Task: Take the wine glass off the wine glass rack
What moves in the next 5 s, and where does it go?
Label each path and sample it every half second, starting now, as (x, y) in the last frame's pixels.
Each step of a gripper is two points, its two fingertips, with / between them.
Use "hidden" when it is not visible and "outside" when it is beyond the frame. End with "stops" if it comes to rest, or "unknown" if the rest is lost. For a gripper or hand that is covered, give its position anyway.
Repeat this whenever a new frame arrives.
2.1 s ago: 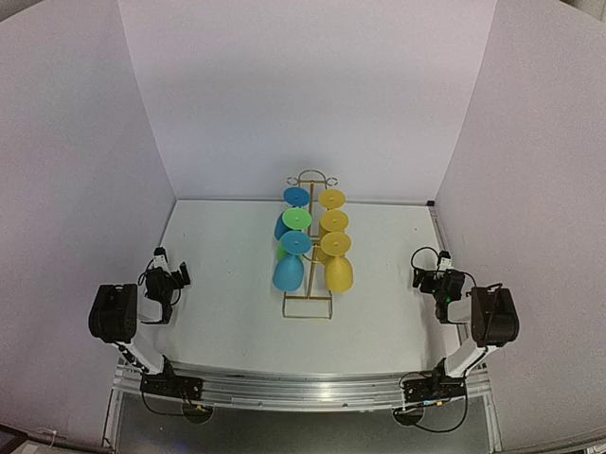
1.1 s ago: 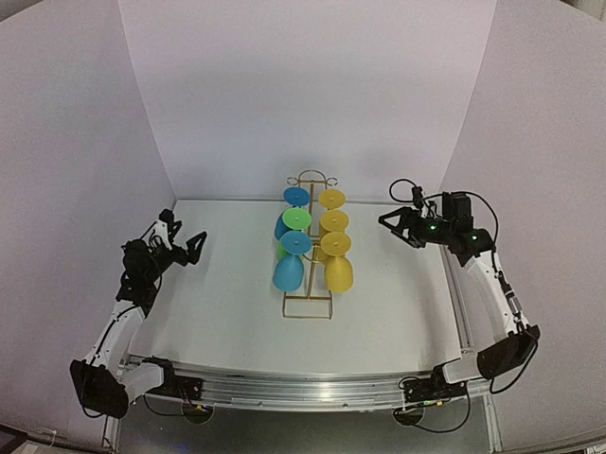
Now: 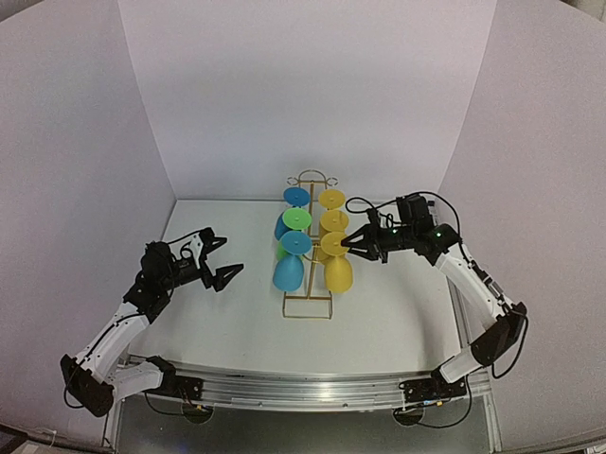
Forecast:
yellow plastic wine glass: (337, 263) (336, 264) (336, 264) (338, 263) (337, 263) (338, 262) (343, 262) (351, 262) (361, 252) (371, 242) (377, 265)
left gripper: (227, 240)/(243, 266) (227, 240)/(243, 267) (227, 240)/(243, 267) (227, 240)/(243, 267) (227, 240)/(243, 267) (227, 240)/(243, 267) (227, 241)/(243, 268) (227, 240)/(242, 267) (227, 224)/(243, 245) (227, 208)/(243, 223) (299, 235)/(311, 254)
right gripper: (341, 242)/(347, 251) (341, 242)/(342, 245) (341, 242)/(342, 245) (342, 240)/(349, 248) (345, 241)/(349, 246) (346, 242)/(347, 245) (351, 241)/(352, 243) (359, 238)/(360, 241) (367, 233)/(368, 236) (375, 228)/(376, 231) (382, 253)/(383, 256)

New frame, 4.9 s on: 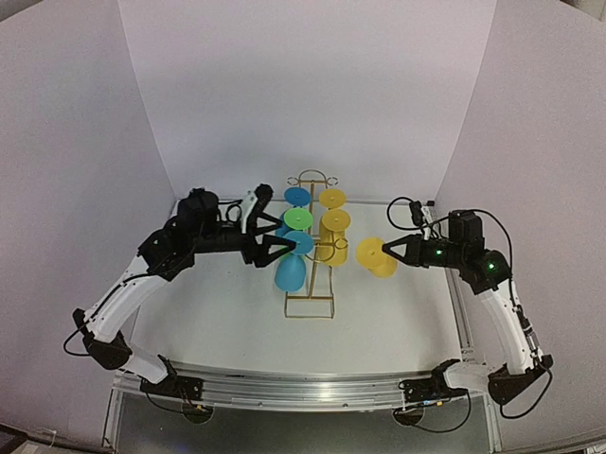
yellow plastic wine glass: (377, 257) (379, 286) (380, 299) (377, 302) (379, 298) (373, 309) (370, 302) (374, 294) (375, 296) (390, 273) (402, 250)
left gripper: (282, 223)/(296, 245) (345, 268)/(352, 279) (372, 288)/(376, 295) (376, 292)/(378, 296) (376, 302)/(377, 305) (355, 331)/(357, 335) (344, 325)/(345, 328) (351, 319)/(351, 322) (350, 318)/(350, 322) (335, 308)/(336, 319) (304, 313)/(302, 339)
right gripper: (382, 246)/(383, 249) (384, 273)/(385, 276) (384, 283)/(385, 286) (383, 281)/(384, 285) (386, 276)/(388, 281) (395, 262)/(400, 268) (390, 269)/(397, 275) (387, 278)/(401, 288) (390, 284)/(393, 288) (405, 264)/(407, 267) (407, 240)/(408, 245)

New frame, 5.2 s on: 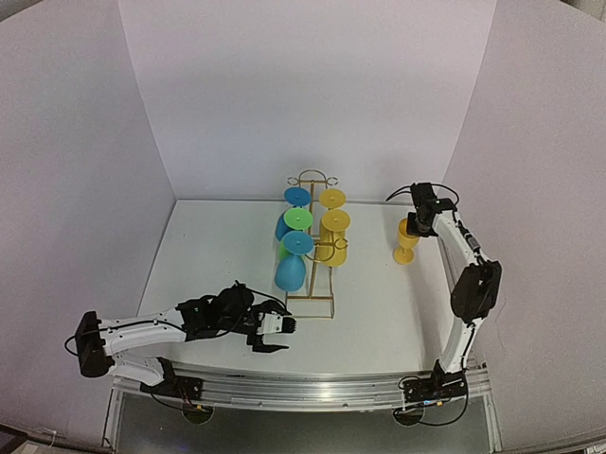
right gripper: (408, 231)/(409, 236) (405, 231)/(408, 236) (403, 219)/(408, 226) (400, 198)/(405, 205) (348, 213)/(360, 224) (344, 215)/(351, 224) (343, 217)/(349, 223) (344, 217)/(349, 224) (345, 219)/(349, 223) stops

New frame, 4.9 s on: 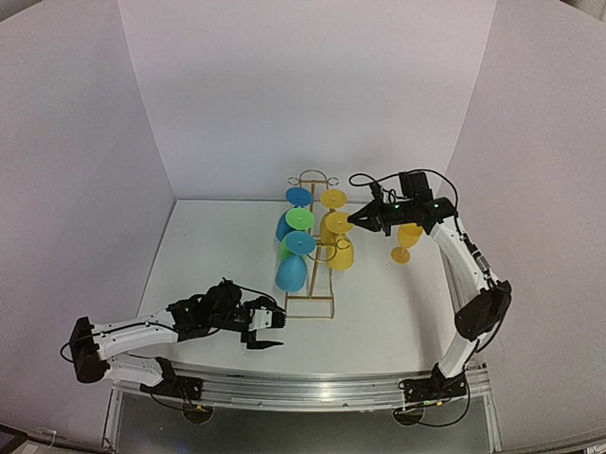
yellow plastic wine glass: (340, 241) (350, 238) (367, 234) (381, 261) (387, 287) (387, 291) (381, 285) (371, 302) (364, 317) (369, 306) (370, 304)
left gripper: (285, 311)/(284, 343) (284, 311)/(283, 343) (285, 306)/(285, 339) (309, 285)/(313, 313) (358, 274)/(367, 295) (378, 290)/(381, 297) (375, 284)/(376, 289) (360, 320)/(361, 324) (336, 338)/(337, 341) (348, 323)/(348, 327) (349, 322)/(349, 326)
right gripper: (347, 219)/(348, 221) (355, 215)/(356, 218) (371, 212)/(372, 215) (383, 243)/(383, 246) (387, 273)/(388, 275) (388, 278)/(389, 281) (385, 275)/(386, 278) (392, 254)/(398, 260) (394, 262)/(406, 269) (388, 282)/(401, 292) (387, 281)/(400, 290)

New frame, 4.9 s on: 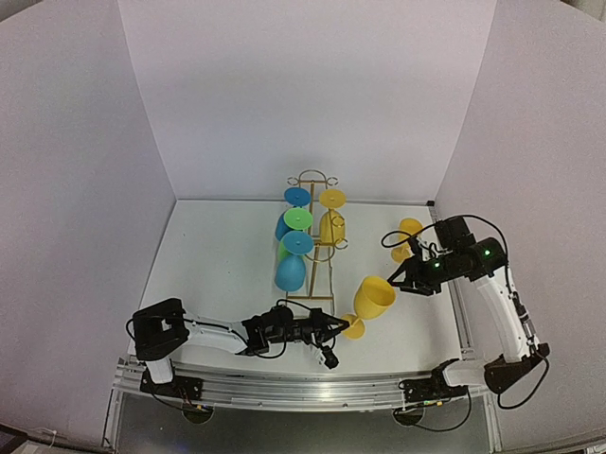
yellow plastic wine glass: (369, 305) (374, 298) (377, 297) (398, 267) (419, 279) (414, 278) stops
left gripper: (348, 323)/(348, 326) (353, 318)/(353, 322) (354, 314)/(354, 318) (335, 320)/(337, 329) (319, 326)/(312, 354) (312, 321)/(307, 350) (310, 320)/(305, 349) (300, 307)/(298, 339) (271, 273)/(281, 305) (254, 257)/(271, 284) (252, 255)/(270, 281)
right gripper: (386, 281)/(400, 290) (388, 282)/(401, 290) (395, 287)/(397, 290) (414, 260)/(417, 265) (426, 269)/(428, 273) (420, 269)/(423, 273) (418, 265)/(424, 269) (411, 231)/(419, 238) (361, 192)/(374, 204) (339, 188)/(349, 200) (336, 195)/(343, 203)

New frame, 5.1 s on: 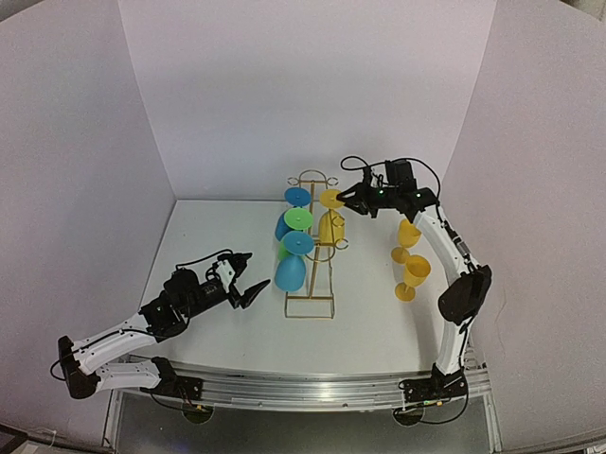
yellow plastic wine glass: (331, 217) (334, 218) (344, 217) (350, 215) (358, 212) (376, 219) (379, 241) (379, 247) (375, 240) (383, 243) (359, 316)
left gripper: (252, 254)/(270, 281) (252, 254)/(270, 281) (253, 254)/(271, 281) (254, 255)/(272, 282) (258, 254)/(275, 282) (286, 247)/(296, 272) (334, 249)/(340, 266) (362, 254)/(367, 263) (376, 256)/(377, 260) (373, 276)/(374, 279) (330, 324)/(331, 327)
right gripper: (336, 196)/(343, 203) (341, 198)/(347, 204) (342, 197)/(345, 200) (348, 195)/(350, 198) (357, 192)/(358, 195) (377, 209)/(378, 211) (382, 234)/(383, 237) (385, 242)/(386, 246) (384, 243)/(386, 247) (396, 232)/(401, 239) (393, 245)/(400, 252)

